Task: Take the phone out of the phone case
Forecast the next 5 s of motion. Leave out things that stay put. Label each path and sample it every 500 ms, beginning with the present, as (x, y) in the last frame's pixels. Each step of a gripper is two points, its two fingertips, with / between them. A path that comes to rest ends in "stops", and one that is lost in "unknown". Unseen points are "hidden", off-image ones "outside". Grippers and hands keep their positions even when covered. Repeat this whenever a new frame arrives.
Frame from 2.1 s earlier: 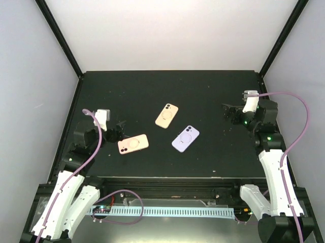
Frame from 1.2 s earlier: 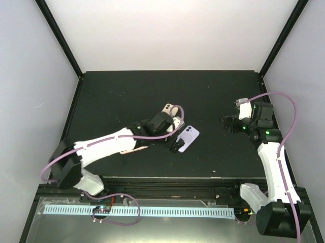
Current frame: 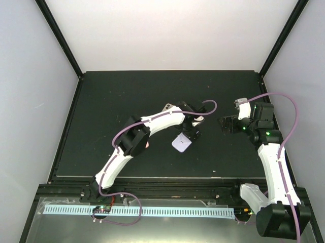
lavender phone case: (185, 139) (185, 139) (181, 137) (171, 129) (162, 121) (161, 120) (161, 122) (161, 122) (167, 118) (172, 116) (172, 116)
blue phone: (185, 139) (185, 139) (181, 137) (171, 129) (162, 121) (161, 120) (161, 122) (161, 122) (168, 118) (172, 116) (172, 116)
robot's left gripper: (182, 129)/(194, 140) (182, 131)/(193, 141) (176, 133)/(186, 142) (170, 124)/(182, 132) (156, 111)/(166, 118) (157, 109)/(162, 119) (159, 111)/(162, 122) (153, 109)/(159, 123) (152, 113)/(161, 118) (164, 115)/(169, 117) (168, 112)/(170, 113)
robot's right gripper: (218, 119)/(236, 116) (218, 119)/(236, 116) (218, 119)/(236, 116) (211, 124)/(224, 117) (193, 137)/(197, 121) (174, 137)/(173, 122) (163, 142)/(157, 129) (160, 139)/(158, 128) (169, 130)/(178, 117) (171, 130)/(181, 115) (171, 130)/(182, 115)

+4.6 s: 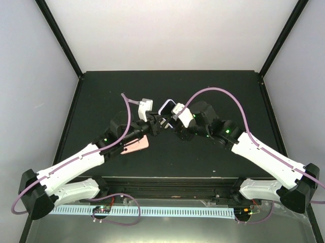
lavender phone case: (172, 116) (172, 116) (169, 118) (164, 126) (165, 146) (166, 149) (162, 145) (160, 143) (161, 145) stops
blue phone: (172, 116) (172, 116) (169, 118) (164, 126) (165, 146) (166, 149) (162, 145) (160, 143) (161, 145) stops
robot's left gripper: (166, 114)/(170, 116) (169, 112)/(171, 113) (170, 115)/(170, 115) (160, 123)/(161, 124) (162, 141)/(162, 142) (162, 136)/(162, 146) (162, 140)/(162, 142) (159, 137)/(158, 138) (160, 139)/(159, 140) stops
robot's right gripper: (172, 129)/(182, 115) (172, 129)/(182, 115) (170, 132)/(183, 114) (171, 144)/(178, 124) (170, 156)/(170, 150) (170, 154)/(170, 153) (167, 154)/(167, 146) (174, 165)/(169, 151) (175, 165)/(172, 158) stops

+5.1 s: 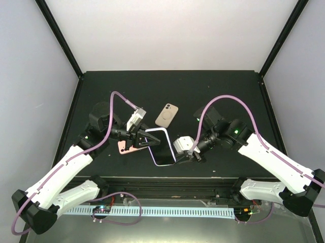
lavender phone case: (161, 147) (160, 146) (159, 142) (159, 141) (160, 142) (170, 131) (185, 124) (194, 129) stops
blue phone: (161, 147) (160, 146) (159, 143) (159, 141) (159, 142) (169, 131) (184, 124) (193, 129) stops
robot's left gripper: (160, 141)/(159, 142) (159, 140)/(159, 141) (159, 136)/(159, 137) (157, 135)/(157, 136) (158, 137)/(158, 138) (162, 126)/(162, 128) (152, 114)/(163, 118) (176, 136)/(187, 146) (187, 134)/(197, 145) (190, 132)/(198, 141) (194, 135)/(198, 139)
robot's right gripper: (175, 163)/(173, 159) (175, 161)/(173, 157) (173, 152)/(173, 147) (171, 149)/(171, 141) (168, 147)/(169, 139) (171, 136)/(171, 136) (191, 131)/(192, 131) (198, 134)/(198, 134) stops

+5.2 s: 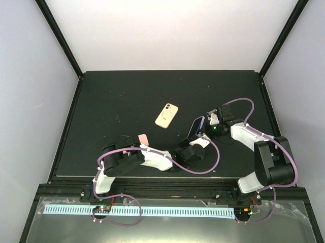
lavender phone case: (196, 130) (192, 130) (195, 124) (217, 111) (229, 98) (234, 108) (235, 112) stops
blue phone: (194, 131) (191, 130) (187, 126) (176, 124) (176, 124) (176, 124) (178, 125) (183, 121) (189, 112) (191, 110) (191, 111)
robot's left gripper: (195, 135)/(195, 135) (190, 136)/(190, 136) (184, 131)/(184, 132) (173, 131)/(174, 132) (173, 131)/(173, 131) (173, 131)/(173, 131) (175, 132)/(175, 132) (184, 124)/(184, 124) (191, 114)/(191, 115) (195, 112)/(196, 113) (194, 114)/(196, 118)
robot's right gripper: (197, 133)/(198, 134) (195, 134)/(195, 134) (196, 129)/(197, 129) (221, 115)/(222, 115) (234, 103)/(235, 103) (239, 112)/(240, 112) (241, 111)/(248, 111) (231, 119)/(237, 118) (229, 116)/(235, 115) (231, 114)/(238, 114) (232, 114)/(238, 114)

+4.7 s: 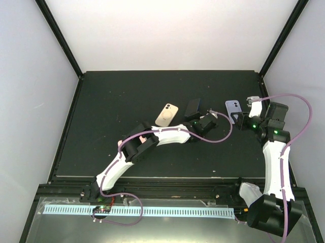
phone in beige case: (167, 116) (167, 116) (167, 116) (167, 116) (167, 116) (167, 116) (166, 117) (161, 137) (161, 143) stops
robot's left gripper: (195, 112)/(196, 114) (194, 115)/(196, 120) (187, 114)/(195, 124) (163, 107)/(178, 116) (157, 113)/(171, 119) (160, 111)/(174, 117) (161, 114)/(173, 120) (155, 136)/(167, 142) (152, 143)/(166, 152) (154, 141)/(168, 151) (157, 139)/(170, 148)

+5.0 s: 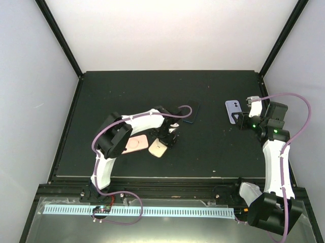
phone in beige case: (162, 143) (164, 139) (167, 131) (168, 127) (168, 126) (168, 126) (175, 116) (182, 110) (184, 109) (183, 110) (175, 111)
robot's left gripper: (157, 139)/(170, 148) (158, 136)/(169, 144) (162, 126)/(173, 134) (165, 122)/(173, 130) (165, 119)/(170, 128) (167, 120)/(171, 129) (156, 115)/(165, 123) (171, 111)/(179, 114) (179, 109)/(184, 110) (182, 108)/(183, 109) (169, 110)/(170, 110)
robot's right gripper: (232, 114)/(239, 114) (232, 114)/(239, 114) (215, 120)/(223, 114) (187, 136)/(190, 121) (175, 142)/(174, 127) (170, 142)/(169, 131) (172, 132)/(178, 121) (179, 126)/(189, 115) (181, 124)/(193, 113) (182, 125)/(194, 113) (177, 132)/(190, 115)

